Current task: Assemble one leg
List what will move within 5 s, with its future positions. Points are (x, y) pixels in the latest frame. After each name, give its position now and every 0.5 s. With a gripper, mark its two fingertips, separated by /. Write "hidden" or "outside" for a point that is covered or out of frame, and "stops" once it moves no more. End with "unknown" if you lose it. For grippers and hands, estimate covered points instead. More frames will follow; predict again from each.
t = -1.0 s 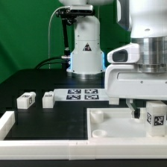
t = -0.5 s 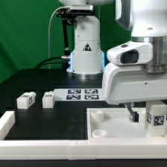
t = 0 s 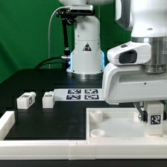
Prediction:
robot gripper: (145, 121)/(164, 120) (146, 119)/(163, 124) (146, 117)/(163, 127) (141, 116)/(166, 126) (137, 118)/(166, 122) (137, 121)/(166, 119) (143, 121)/(165, 121) (146, 119)/(163, 123) (147, 117)/(161, 126) (146, 114)/(164, 129) (138, 116)/(166, 124)

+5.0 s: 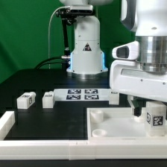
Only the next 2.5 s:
white table leg: (156, 119) (156, 119) (155, 119) (153, 118) (134, 116) (118, 112)
white square tabletop: (127, 126) (127, 126) (126, 126) (125, 125) (112, 120) (106, 115)
robot gripper: (138, 116)/(166, 124) (134, 118)/(166, 122) (137, 120)/(165, 121) (142, 120)/(163, 122) (126, 114)/(143, 123) (114, 111)/(124, 121)

